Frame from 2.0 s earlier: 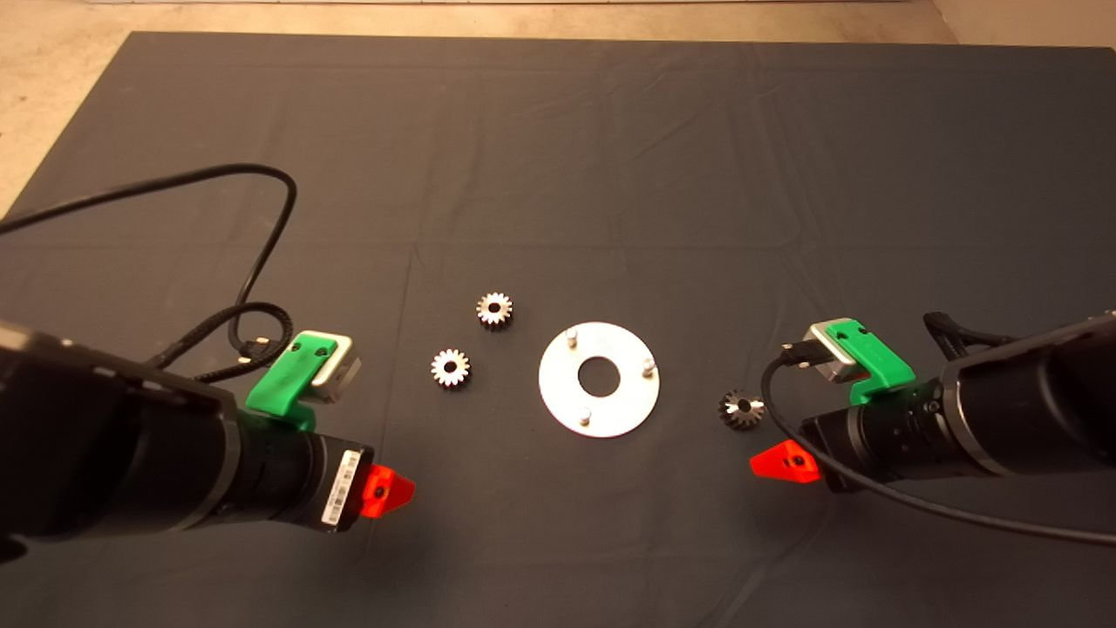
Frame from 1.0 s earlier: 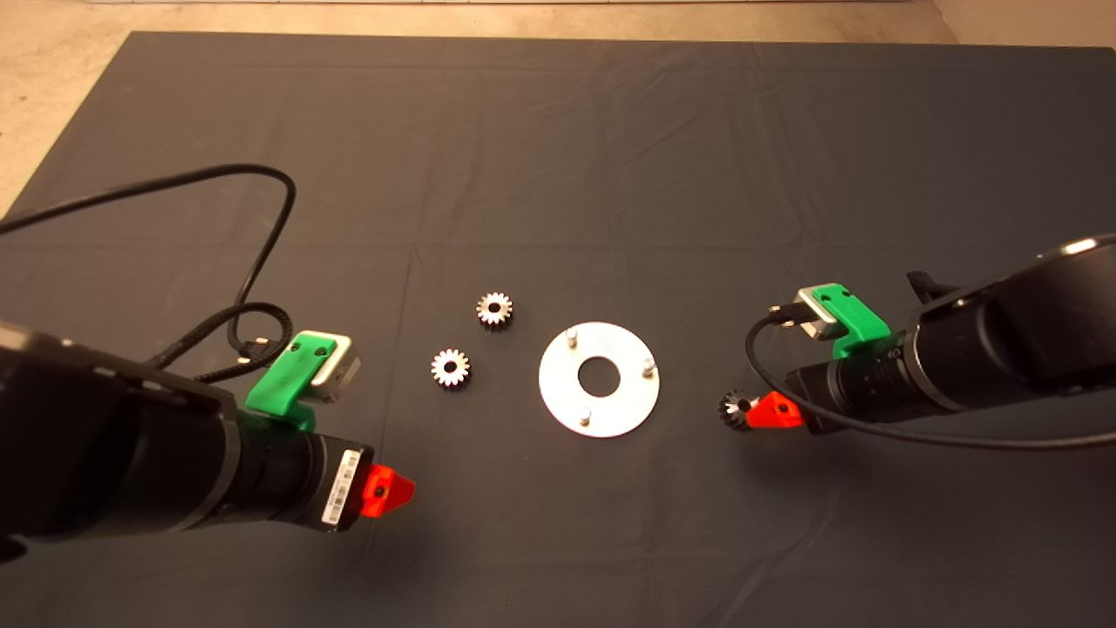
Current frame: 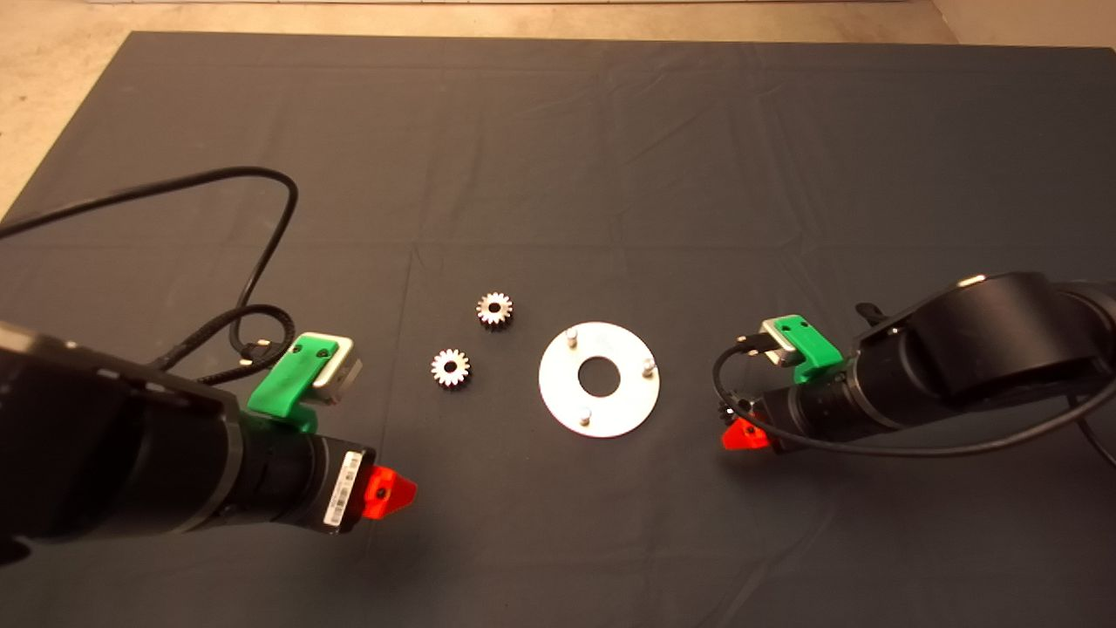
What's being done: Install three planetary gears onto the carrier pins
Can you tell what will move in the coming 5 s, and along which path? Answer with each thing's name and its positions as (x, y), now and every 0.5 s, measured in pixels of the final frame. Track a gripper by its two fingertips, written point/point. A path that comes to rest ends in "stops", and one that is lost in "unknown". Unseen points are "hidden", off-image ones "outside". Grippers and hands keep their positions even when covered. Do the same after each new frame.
small steel gear: (741, 410) hidden hidden hidden hidden hidden hidden hidden (738, 408) (739, 389) (739, 371)
robot's right gripper: (735, 441)/(811, 424) (700, 422)/(774, 405) (701, 414)/(773, 397) (705, 424)/(769, 409) (709, 423)/(768, 410) (715, 417)/(766, 405) (720, 412)/(760, 403) (727, 409)/(757, 403) (728, 409)/(757, 403) (730, 410)/(757, 404) (735, 366)/(763, 359)

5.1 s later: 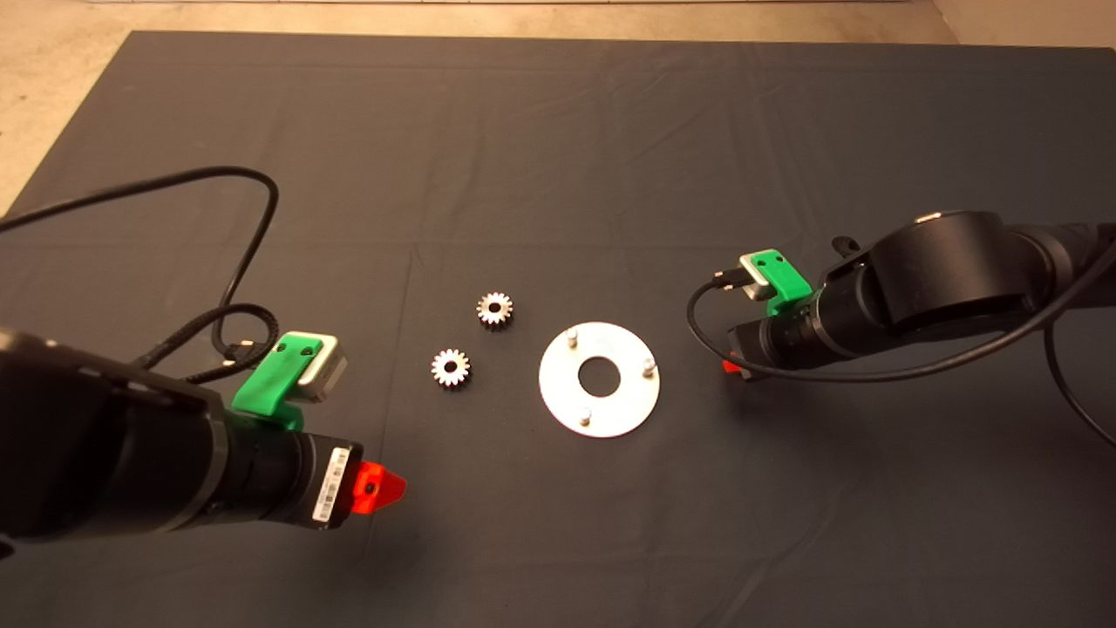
small steel gear: (739, 368) (712, 369) (682, 376) (671, 382) (669, 382) (666, 381) (658, 375) (651, 366) stops
robot's right gripper: (734, 363)/(762, 357) (707, 365)/(734, 357) (674, 375)/(700, 364) (661, 377)/(687, 366) (660, 376)/(686, 365) (659, 376)/(685, 365) (646, 369)/(673, 359) (639, 356)/(666, 347) stops

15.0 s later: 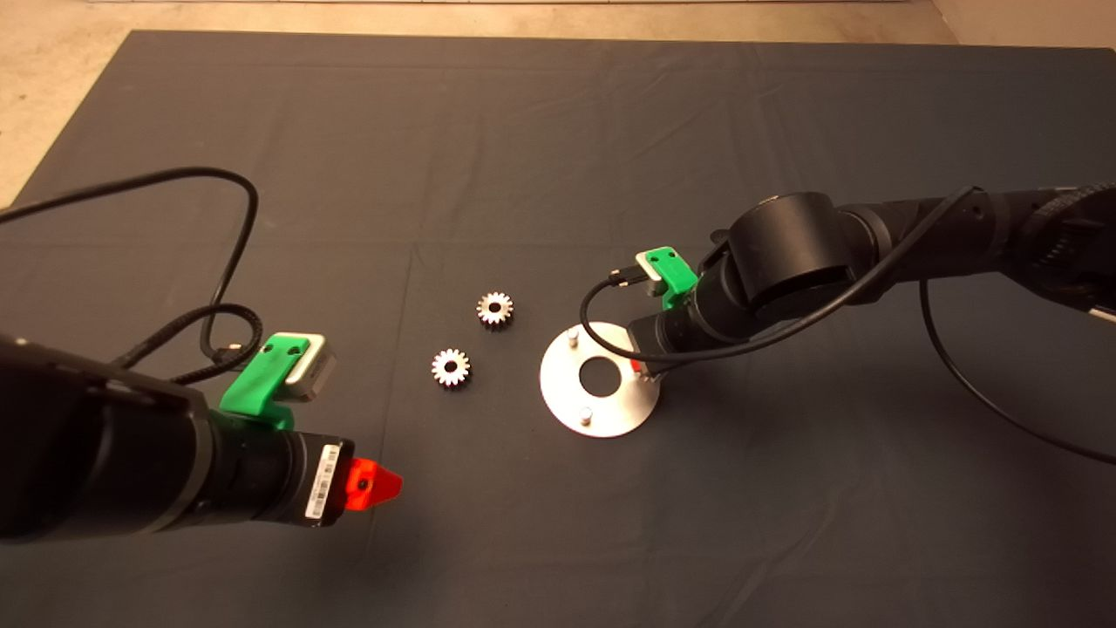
robot's left gripper: (284, 477)/(387, 485) (288, 478)/(390, 486) (288, 478)/(390, 486) (289, 478)/(391, 486) (300, 476)/(401, 488) (311, 466)/(406, 499) (350, 414)/(427, 470) (373, 358)/(439, 416) (361, 345)/(432, 395) (351, 387)/(422, 439) (371, 378)/(443, 427)
robot's right gripper: (639, 362)/(675, 351) (637, 362)/(678, 350) (633, 363)/(681, 349) (673, 333)/(723, 323) (887, 379)/(949, 374) (988, 470)/(1060, 466) (1013, 490)/(1088, 487) (1018, 499)/(1093, 496) (1018, 499)/(1093, 497) (1018, 503)/(1094, 500) (1007, 503)/(1081, 497)

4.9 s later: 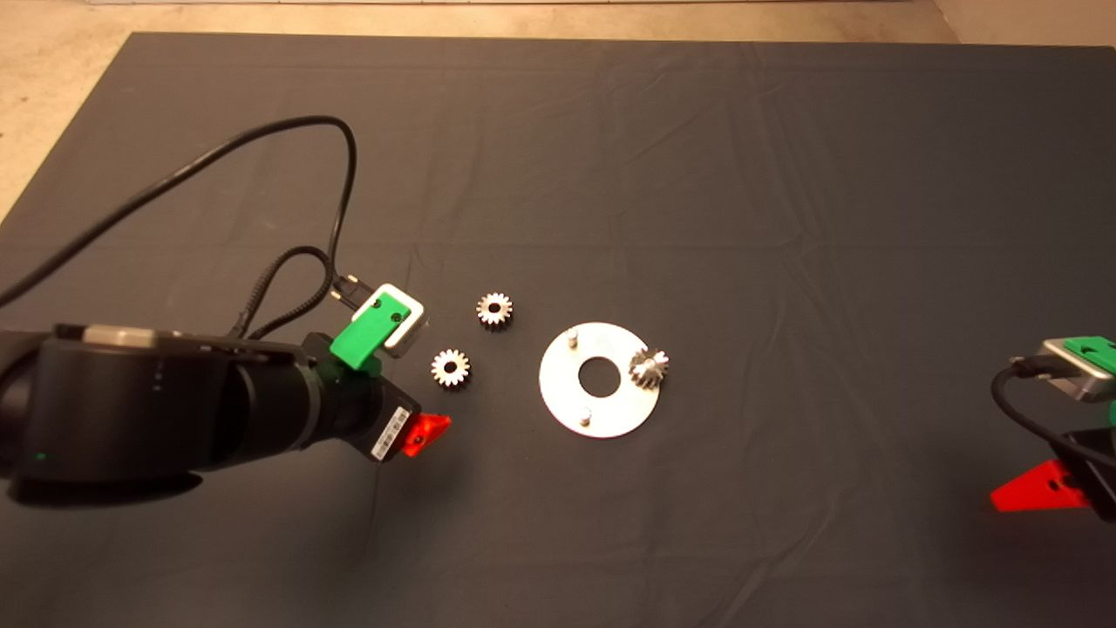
robot's left gripper: (365, 369)/(437, 419) (388, 403)/(457, 452) (414, 385)/(479, 431) (416, 374)/(477, 420) (427, 362)/(486, 406) (426, 358)/(485, 402) (427, 351)/(484, 391) (414, 353)/(465, 387) (412, 355)/(457, 385) (423, 357)/(461, 383) (427, 359)/(460, 381)

